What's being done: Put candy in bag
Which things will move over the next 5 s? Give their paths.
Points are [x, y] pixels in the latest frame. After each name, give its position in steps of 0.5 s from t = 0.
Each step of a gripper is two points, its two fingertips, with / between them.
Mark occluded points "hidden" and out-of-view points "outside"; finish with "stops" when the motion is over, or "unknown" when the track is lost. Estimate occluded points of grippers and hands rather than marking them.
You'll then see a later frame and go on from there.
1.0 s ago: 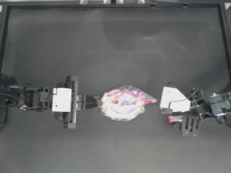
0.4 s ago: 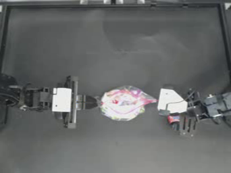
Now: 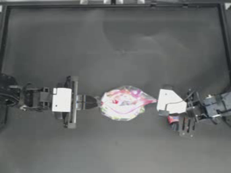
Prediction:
red wrapped candy: [175, 119] [176, 117] [177, 117] [177, 113] [164, 108] [142, 103] [121, 99] [119, 102] [118, 104] stops
right gripper: [171, 112]/[170, 124] [173, 115]/[172, 119] [174, 114]/[174, 119] [175, 111]/[174, 115] [162, 105]/[162, 110] [140, 101]/[140, 105] [119, 97]/[119, 101] [118, 100]/[118, 104] [117, 99]/[117, 108] [117, 92]/[117, 110] [118, 86]/[118, 108]

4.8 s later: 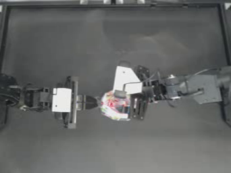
red wrapped candy: [117, 104] [117, 102] [116, 101] [115, 100] [115, 100] hidden hidden hidden hidden hidden hidden
left gripper: [102, 102]/[102, 104] [102, 101]/[102, 102] [102, 99]/[102, 101] [101, 98]/[101, 99] [98, 97]/[98, 99] [96, 98]/[96, 99] [95, 97]/[95, 100] [97, 91]/[96, 105] [99, 86]/[98, 110] [93, 83]/[93, 108] [81, 79]/[80, 105]
right gripper: [118, 87]/[117, 109] [119, 83]/[118, 106] [121, 80]/[120, 104] [124, 79]/[123, 103] [126, 79]/[125, 103] [129, 79]/[127, 103] [130, 79]/[128, 103] [130, 79]/[129, 103] [131, 79]/[130, 103] [136, 79]/[135, 103] [142, 78]/[144, 103]

